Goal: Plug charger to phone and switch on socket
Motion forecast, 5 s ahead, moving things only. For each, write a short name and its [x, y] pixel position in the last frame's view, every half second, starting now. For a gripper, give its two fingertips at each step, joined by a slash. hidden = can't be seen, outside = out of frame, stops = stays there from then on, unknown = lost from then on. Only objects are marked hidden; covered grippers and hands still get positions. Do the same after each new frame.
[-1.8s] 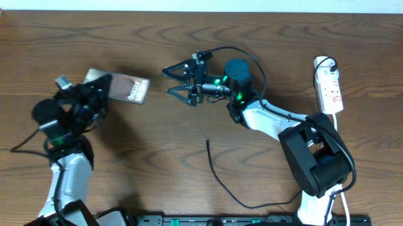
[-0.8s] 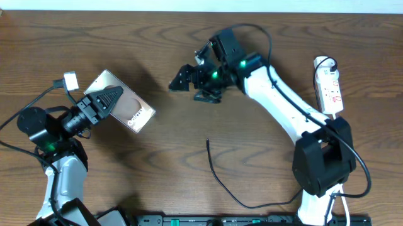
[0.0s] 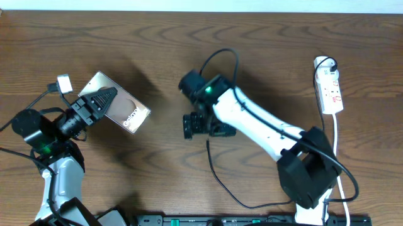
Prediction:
robot's right gripper: [192, 136]/[222, 135] [192, 139]/[221, 139] [194, 146]/[224, 149] [197, 150]/[226, 153] [199, 148]/[227, 152] [200, 146]/[224, 148] [207, 143]/[218, 145] [207, 147]/[219, 148] [210, 147]/[216, 148] [213, 147]/[213, 147] [198, 145]/[198, 145]

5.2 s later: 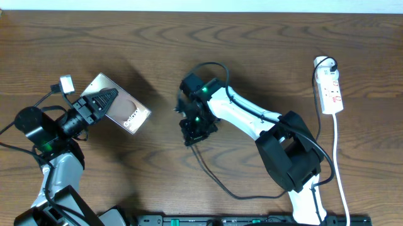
Galaxy smartphone: [115, 103] [117, 105] [117, 106] [117, 106] [119, 106] [123, 105] stops
black charger cable: [240, 198] [230, 195] [226, 189] [224, 185] stops
robot's left gripper: [115, 91]/[115, 91] [117, 93]/[117, 93] [118, 93]/[118, 93] [118, 93]/[118, 93] [118, 93]/[118, 93] [127, 92]/[127, 92] stops
robot's right gripper: [186, 145]/[186, 145] [167, 150]/[167, 150] [159, 142]/[159, 142] [154, 139]/[154, 139] [152, 143]/[152, 143] [152, 142]/[152, 142] [155, 141]/[155, 141] stops

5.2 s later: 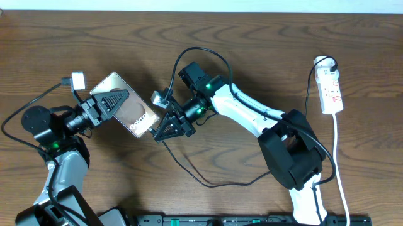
robot's right gripper: [156, 138]/[156, 138] [154, 136]/[154, 136] [154, 135]/[154, 135] [154, 134]/[154, 134] [155, 134]/[155, 134] [161, 131]/[161, 131] [160, 148]/[160, 148] [162, 140]/[162, 140] [161, 142]/[161, 142] stops

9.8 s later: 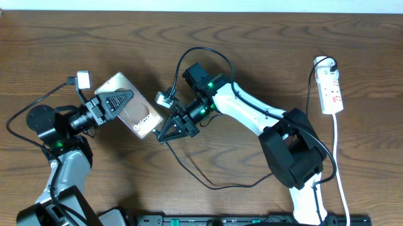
Galaxy smartphone: [129, 105] [129, 105] [128, 104] [127, 103] [128, 102] [130, 101] [132, 102] [131, 105] [126, 109] [121, 113] [121, 116]
robot's left gripper: [131, 93]/[131, 93] [131, 93]/[131, 93] [131, 92]/[131, 92] [130, 91]/[130, 91] [129, 90]/[129, 90] [134, 89]/[134, 90] [134, 90]/[134, 90] [136, 95]/[136, 95] [127, 94]/[127, 95] [121, 101]/[122, 101] [120, 104]/[120, 104]
robot's right gripper: [159, 139]/[159, 139] [159, 139]/[159, 139] [158, 138]/[158, 138] [157, 136]/[157, 136] [156, 134]/[156, 134] [157, 134]/[157, 134] [157, 134]/[157, 134] [157, 136]/[156, 131] [158, 137]/[156, 129] stops

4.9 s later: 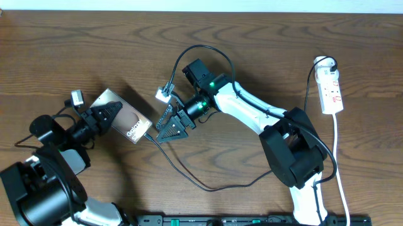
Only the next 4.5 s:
Galaxy smartphone: [121, 116] [122, 117] [125, 127] [127, 132] [127, 133] [128, 135] [130, 138] [132, 140] [133, 141] [135, 142]
black charger cable: [224, 187] [225, 187] [228, 189] [228, 190] [228, 190] [229, 192] [230, 194] [233, 195] stops
robot's left gripper: [120, 104]/[120, 104] [120, 107]/[120, 107] [122, 124]/[122, 123] [121, 125]/[122, 118] [121, 126]/[122, 113] [123, 129]/[122, 116] [124, 132]/[123, 118] [126, 136]/[124, 118] [127, 139]/[125, 120] [130, 144]/[127, 124]

